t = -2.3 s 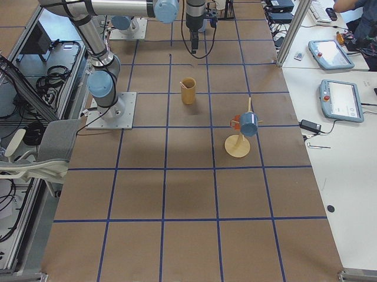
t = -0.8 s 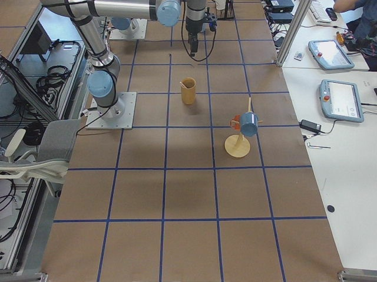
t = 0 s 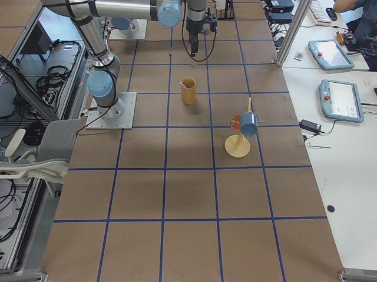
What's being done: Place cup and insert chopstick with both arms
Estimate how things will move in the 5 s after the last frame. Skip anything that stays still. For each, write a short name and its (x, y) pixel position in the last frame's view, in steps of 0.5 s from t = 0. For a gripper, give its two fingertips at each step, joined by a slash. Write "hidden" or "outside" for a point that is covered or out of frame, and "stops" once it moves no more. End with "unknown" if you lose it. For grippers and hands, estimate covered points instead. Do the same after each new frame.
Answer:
light blue cup: (201, 25) hidden hidden hidden hidden hidden hidden hidden hidden hidden (219, 54)
robot's left gripper: outside outside outside/(200, 3) (201, 4)/(202, 10) (199, 13)/(201, 18) (200, 19)/(200, 21) (206, 19)/(206, 20) (205, 32)/(205, 32) (214, 39)/(214, 40) (217, 46)/(217, 46) (218, 48)/(218, 49)
robot's right gripper: (191, 44)/(193, 56) (187, 43)/(189, 55) (187, 59)/(191, 68) (184, 73)/(192, 83) (177, 79)/(184, 88) (175, 82)/(180, 89) (176, 84)/(180, 88) stops

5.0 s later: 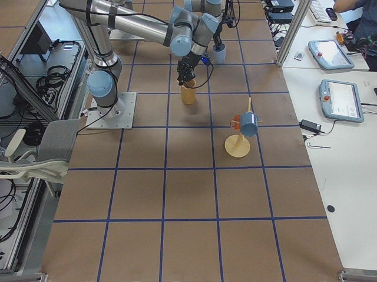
pink chopstick: (187, 90) (186, 90) (186, 89) (185, 85) (185, 76) (189, 67) (198, 55) (206, 44) (210, 39) (212, 38) (213, 40)
robot's left gripper: (218, 48)/(218, 48) (217, 51)/(218, 52) (219, 40)/(221, 46) (219, 12)/(220, 20) outside outside outside outside outside stops
robot's right gripper: (178, 82)/(180, 85) (177, 83)/(179, 86) (178, 83)/(179, 84) (179, 80)/(179, 81) (178, 73)/(178, 74) (180, 62)/(180, 63) (186, 52)/(187, 53) (198, 38)/(199, 39) (202, 31)/(203, 32) (204, 32)/(205, 32) (205, 33)/(206, 34)

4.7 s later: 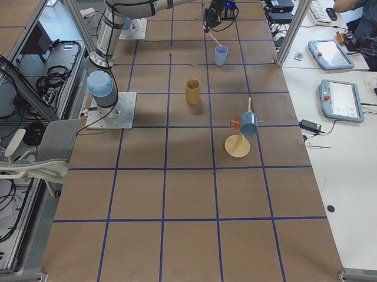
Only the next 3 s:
pink chopstick: (213, 38) (214, 41) (215, 45) (217, 49) stops
robot's right gripper: (205, 32)/(205, 33) (205, 34)/(206, 35) (205, 35)/(208, 38) (205, 29)/(211, 36) (213, 26)/(221, 35) (206, 41)/(212, 51) (193, 44)/(198, 54)

